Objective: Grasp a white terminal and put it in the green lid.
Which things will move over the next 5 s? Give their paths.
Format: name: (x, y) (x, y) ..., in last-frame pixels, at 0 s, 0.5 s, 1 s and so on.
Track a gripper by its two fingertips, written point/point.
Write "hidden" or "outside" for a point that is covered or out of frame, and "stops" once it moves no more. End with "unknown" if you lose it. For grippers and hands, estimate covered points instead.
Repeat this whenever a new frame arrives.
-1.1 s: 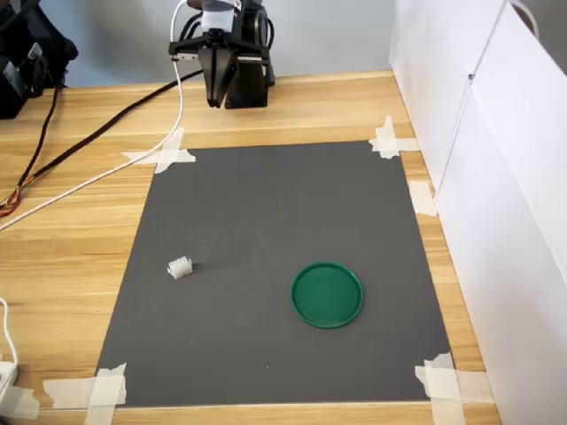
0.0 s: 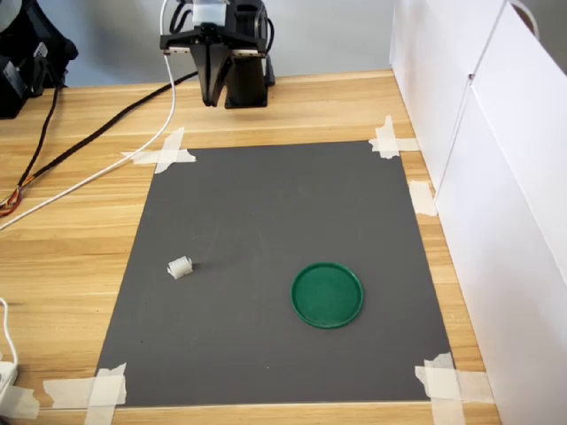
gripper: (211, 106)/(211, 106) (195, 124)/(195, 124) (191, 142)/(191, 142) (208, 145)/(163, 151) (197, 135)/(135, 146) (183, 177)/(128, 196) (184, 206)/(134, 230) (187, 214)/(137, 241) (185, 229)/(135, 256) (198, 234)/(152, 261) (196, 244)/(151, 271)

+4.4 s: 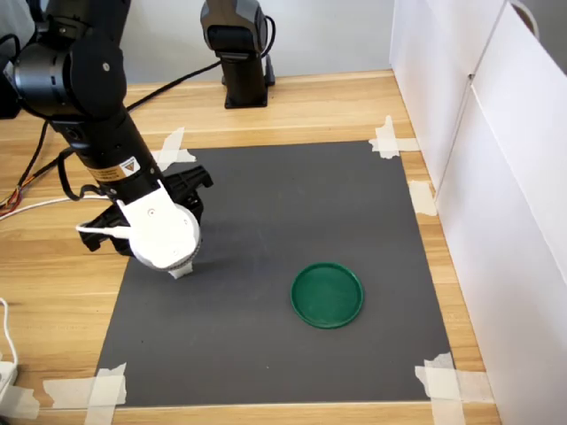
white terminal: (180, 267) hidden hidden hidden hidden (283, 244) (308, 262) (320, 278) (302, 281) stops
gripper: (197, 233)/(150, 261) (195, 242)/(150, 269) (200, 249)/(157, 276) (200, 251)/(159, 277) (192, 256)/(169, 271) (226, 233)/(203, 250) (323, 246)/(306, 266) (322, 268)/(306, 288) (331, 246)/(301, 282) (280, 138)/(276, 140) (216, 31)/(216, 31)

